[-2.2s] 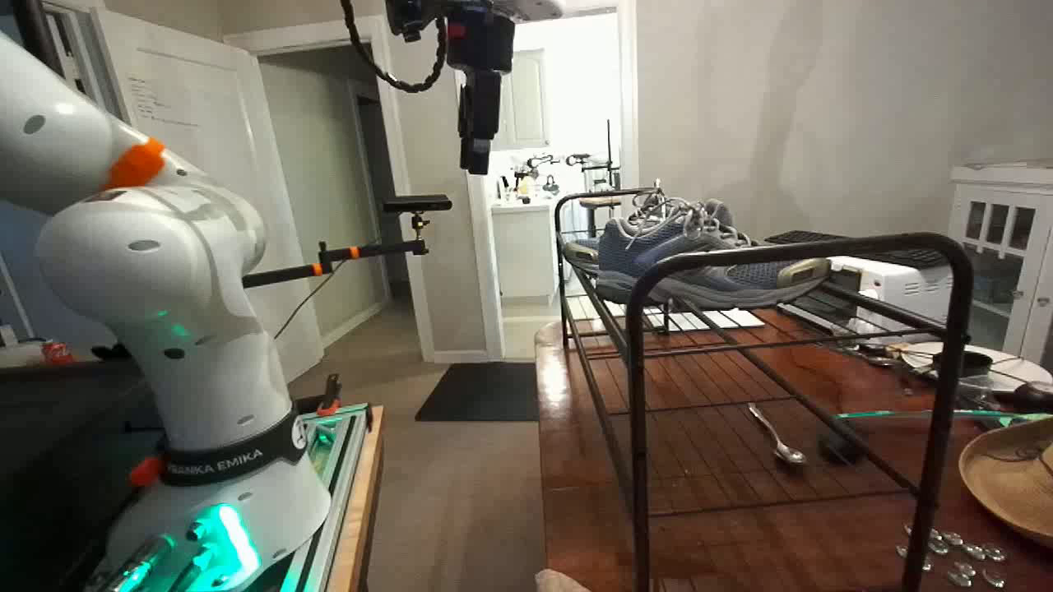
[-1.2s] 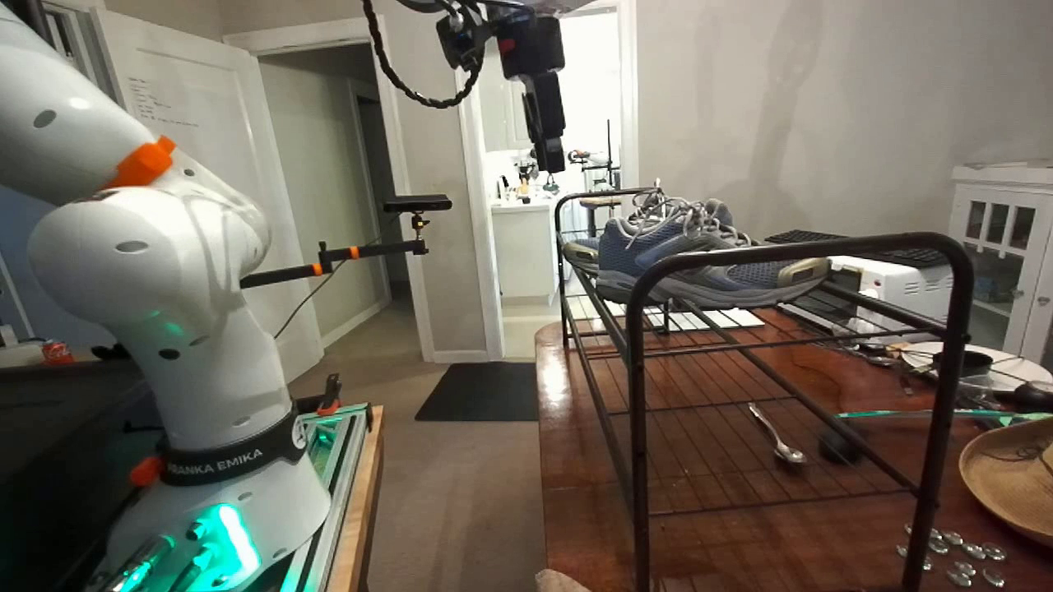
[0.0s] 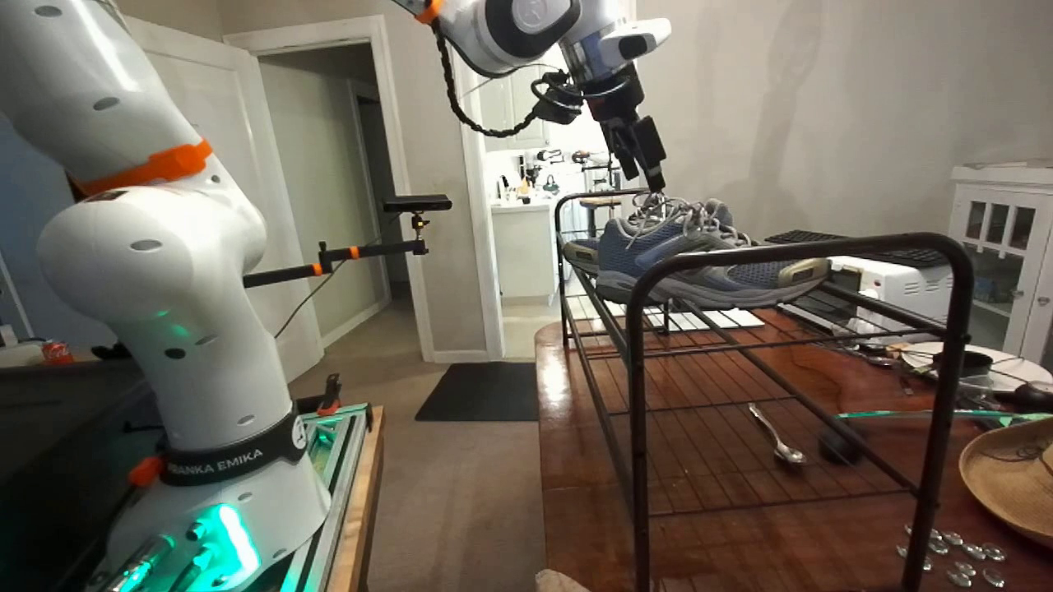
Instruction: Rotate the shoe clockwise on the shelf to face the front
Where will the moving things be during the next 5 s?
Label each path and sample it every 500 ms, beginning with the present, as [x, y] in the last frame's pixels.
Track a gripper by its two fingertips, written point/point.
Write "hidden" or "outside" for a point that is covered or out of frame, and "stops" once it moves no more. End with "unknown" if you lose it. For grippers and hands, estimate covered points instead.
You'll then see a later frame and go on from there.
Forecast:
gripper: [658, 189]/[633, 179] [673, 179]/[647, 177] [656, 176]/[637, 179] [646, 200]/[631, 199] [625, 218]/[615, 215] [617, 233]/[610, 224] [631, 231]/[625, 215] [636, 229]/[627, 214] [639, 234]/[627, 218] [639, 242]/[627, 226] [640, 248]/[635, 242]

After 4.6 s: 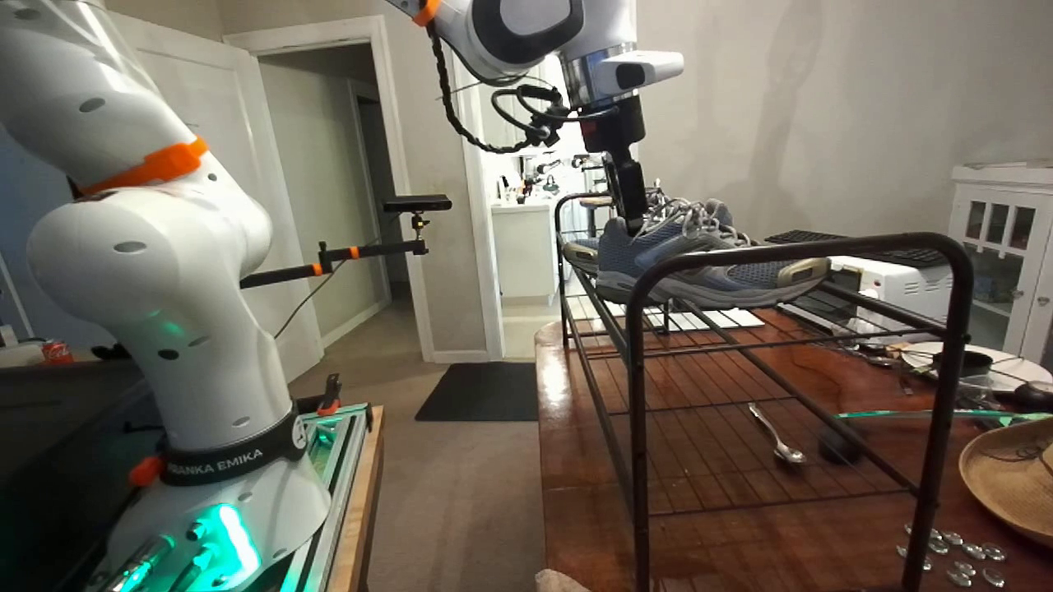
gripper: [639, 244]/[628, 230] [641, 247]/[638, 243] [653, 245]/[652, 244] [638, 239]/[638, 239] [641, 239]/[644, 238] [655, 210]/[665, 208] [632, 204]/[628, 200] [636, 204]/[607, 198] [631, 216]/[585, 206] [622, 228]/[576, 220] [611, 228]/[594, 226]

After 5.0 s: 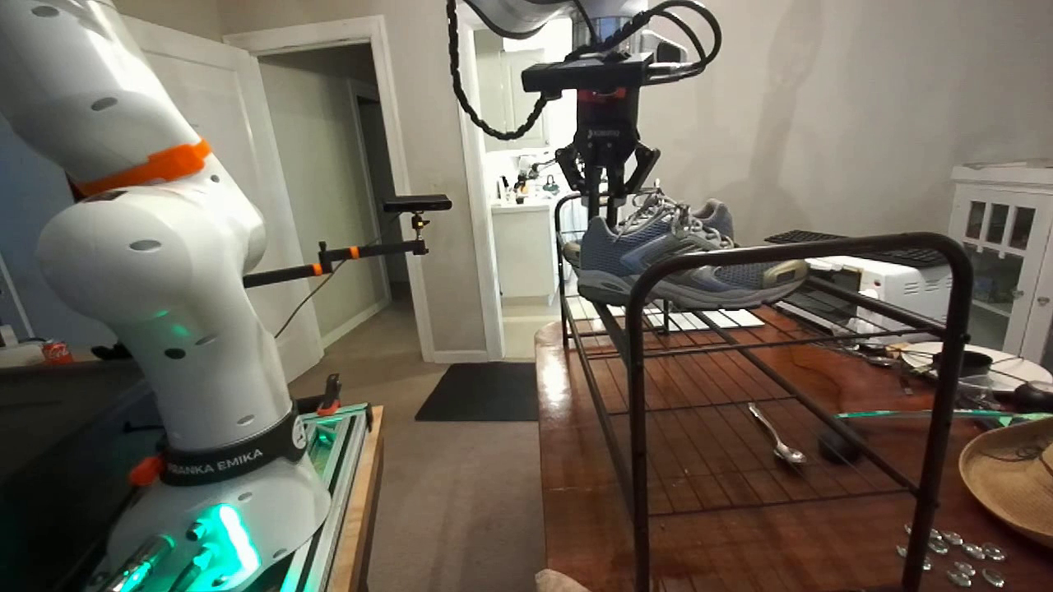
blue and grey running shoe: [683, 266] [683, 266] [685, 266] [694, 256] [708, 239] [706, 231] [692, 222] [666, 221] [635, 232] [626, 259] [624, 271]
gripper: [611, 228]/[594, 226] [623, 234]/[576, 230] [621, 243]/[575, 240] [603, 241]/[591, 240] [605, 240]/[597, 241] [609, 236]/[604, 236] [630, 221]/[628, 220] [643, 213]/[643, 212] [655, 212]/[657, 211] [654, 225]/[656, 223] [652, 224]/[663, 216]

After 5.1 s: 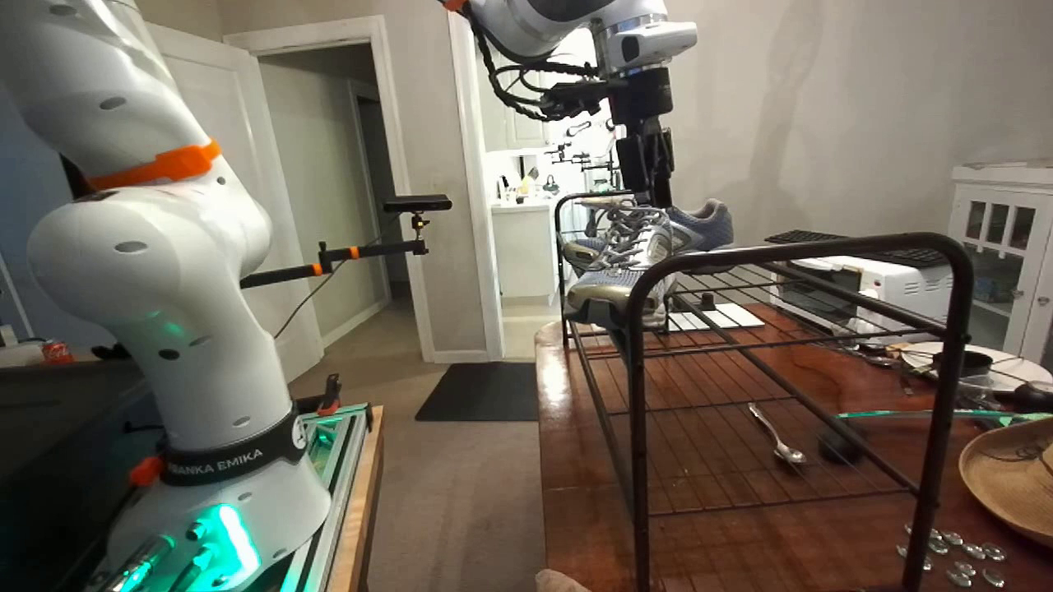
blue and grey running shoe: [624, 271] [624, 271] [624, 271] [624, 271] [622, 270] [619, 267] [615, 264] [616, 260] [623, 256] [630, 253] [637, 248]
gripper: [651, 221]/[664, 210] [652, 198]/[651, 187] [651, 207]/[626, 198] [647, 221]/[602, 215] [645, 239]/[598, 236] [640, 249]/[623, 249] [650, 252]/[645, 252] [662, 252]/[659, 252] [678, 243]/[676, 243] [683, 240]/[681, 239] [689, 237]/[688, 236]

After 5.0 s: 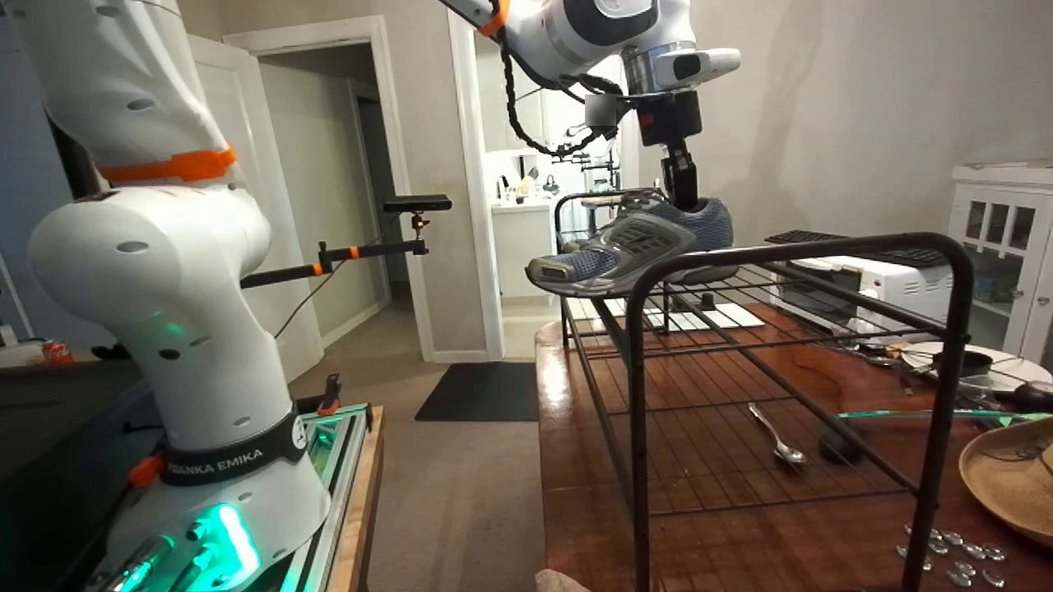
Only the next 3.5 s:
blue and grey running shoe: [637, 248] [644, 244] [653, 245] [658, 247] stops
gripper: [689, 237]/[688, 236] [697, 233]/[696, 232] [706, 232]/[705, 231] [715, 222]/[710, 219] [721, 186]/[709, 180] [700, 150]/[688, 148] [671, 131]/[660, 134] [648, 124]/[639, 127]

